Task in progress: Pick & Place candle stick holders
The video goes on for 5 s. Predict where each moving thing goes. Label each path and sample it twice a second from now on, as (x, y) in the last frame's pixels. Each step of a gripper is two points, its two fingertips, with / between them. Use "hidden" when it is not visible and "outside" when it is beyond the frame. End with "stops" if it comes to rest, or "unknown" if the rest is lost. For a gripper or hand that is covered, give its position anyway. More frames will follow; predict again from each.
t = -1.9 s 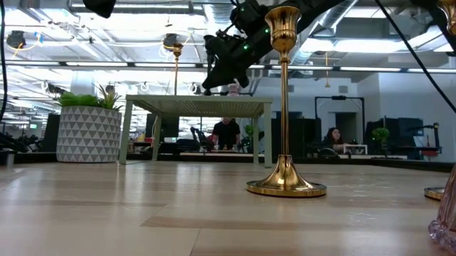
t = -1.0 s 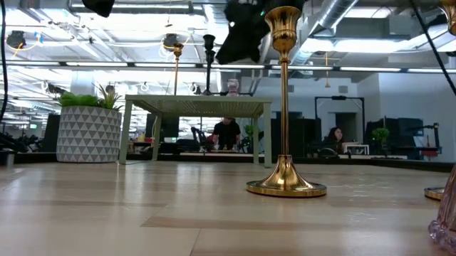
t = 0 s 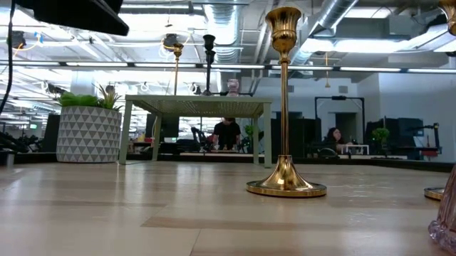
robot's left gripper: (132, 41)/(132, 40) (139, 30)/(139, 30) (141, 37)/(141, 37) (147, 67)/(147, 67) (153, 68)/(152, 68) (167, 90)/(167, 90) (201, 101)/(200, 101) (242, 132)/(240, 132) (259, 126)/(250, 120) (266, 134)/(256, 129) (276, 125)/(268, 118)
robot's right gripper: outside (313, 16)/(313, 16) (343, 2)/(343, 2) (348, 8)/(348, 8) (345, 13)/(345, 13) (343, 13)/(343, 13) (342, 11)/(342, 11) (338, 12)/(338, 12) (338, 12)/(338, 12) stops

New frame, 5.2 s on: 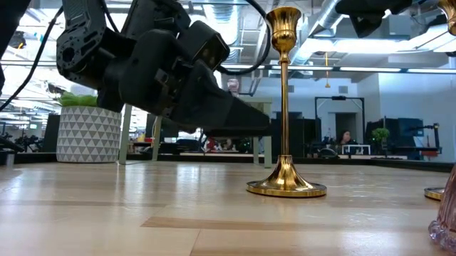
gold candlestick holder: (286, 102) (286, 102) (286, 102) (286, 102) (287, 103) (283, 105) (252, 80) (201, 32) (179, 28) (172, 45) (166, 62)
robot's left gripper: (274, 136)/(266, 131) (280, 127)/(272, 120) (293, 157)/(288, 156) (301, 152)/(297, 150) (297, 159)/(295, 158) (297, 159)/(297, 159) (251, 128)/(251, 128) (202, 54)/(203, 54) (166, 46)/(167, 46) (160, 73)/(161, 73) (164, 94)/(165, 94)

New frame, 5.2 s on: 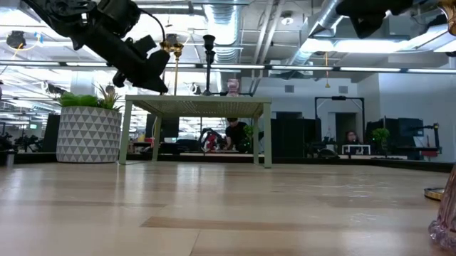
robot's left gripper: (164, 96)/(164, 96) (162, 97)/(164, 97) (163, 93)/(166, 93) (164, 92)/(168, 91) (163, 91)/(168, 91) (163, 93)/(171, 92) (153, 76)/(159, 73) (146, 65)/(142, 56) (125, 47)/(122, 46) outside outside
robot's right gripper: (337, 10)/(337, 10) (338, 11)/(338, 11) (338, 12)/(338, 12) (338, 12)/(338, 12) (338, 12)/(338, 12) (338, 12)/(338, 12) (338, 12)/(338, 12) (338, 11)/(338, 11) (338, 10)/(338, 10) (338, 10)/(338, 10) (368, 39)/(368, 39)

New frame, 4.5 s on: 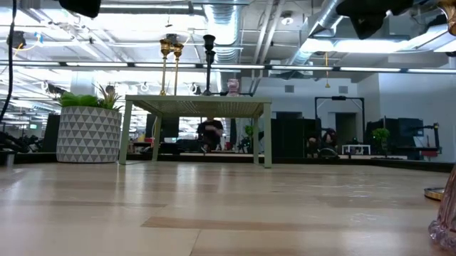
gold candlestick holder: (454, 101) (454, 101) (454, 101) (454, 101) (454, 101) (451, 101) (440, 97) (428, 92) (371, 60) (300, 40) (241, 41)
robot's left gripper: outside outside outside outside outside outside outside outside outside (188, 48)/(183, 40) (212, 47)/(212, 34)
robot's right gripper: (338, 10)/(338, 10) (368, 39)/(368, 39) (445, 34)/(445, 34) outside outside outside (448, 126)/(434, 142) (446, 131)/(445, 132) (361, 81)/(361, 81) (286, 52)/(286, 52) (232, 58)/(232, 58)

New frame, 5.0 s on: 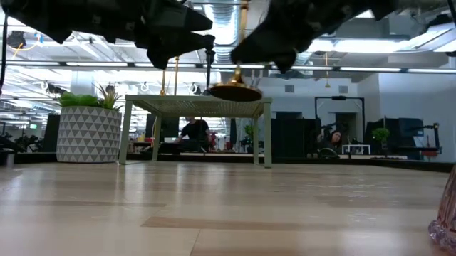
gold candlestick holder: (241, 41) (208, 47) (204, 43) (204, 43) (204, 43) (205, 46) (199, 47) (172, 33) (166, 34) (166, 43) (176, 61)
robot's left gripper: (212, 47)/(212, 34) (212, 42)/(212, 30) (213, 42)/(213, 35) (213, 38)/(213, 38) (213, 39)/(213, 38) (213, 41)/(213, 41) (209, 55)/(209, 55) (176, 28)/(176, 28) (165, 21)/(165, 21) (169, 36)/(169, 36) (181, 69)/(181, 68)
robot's right gripper: (232, 58)/(232, 58) (200, 63)/(200, 63) (196, 56)/(196, 56) (196, 55)/(196, 55) (196, 55)/(196, 55) (202, 58)/(203, 62) (226, 47)/(226, 51) (250, 53)/(250, 53) (259, 88)/(259, 88) (295, 91)/(295, 91) (329, 76)/(329, 76)

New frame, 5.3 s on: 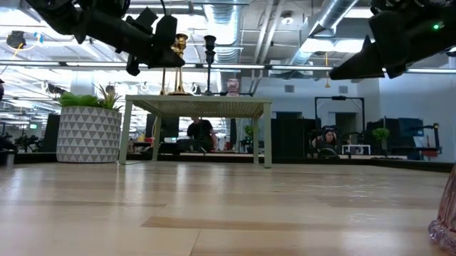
robot's left gripper: (182, 73)/(182, 73) (180, 73)/(181, 73) (179, 74)/(179, 74) (179, 74)/(180, 74) (179, 75)/(182, 74) (179, 74)/(186, 72) (173, 61)/(179, 60) (173, 44)/(176, 43) (181, 74)/(181, 74) (182, 89)/(182, 89) (183, 94)/(183, 94)

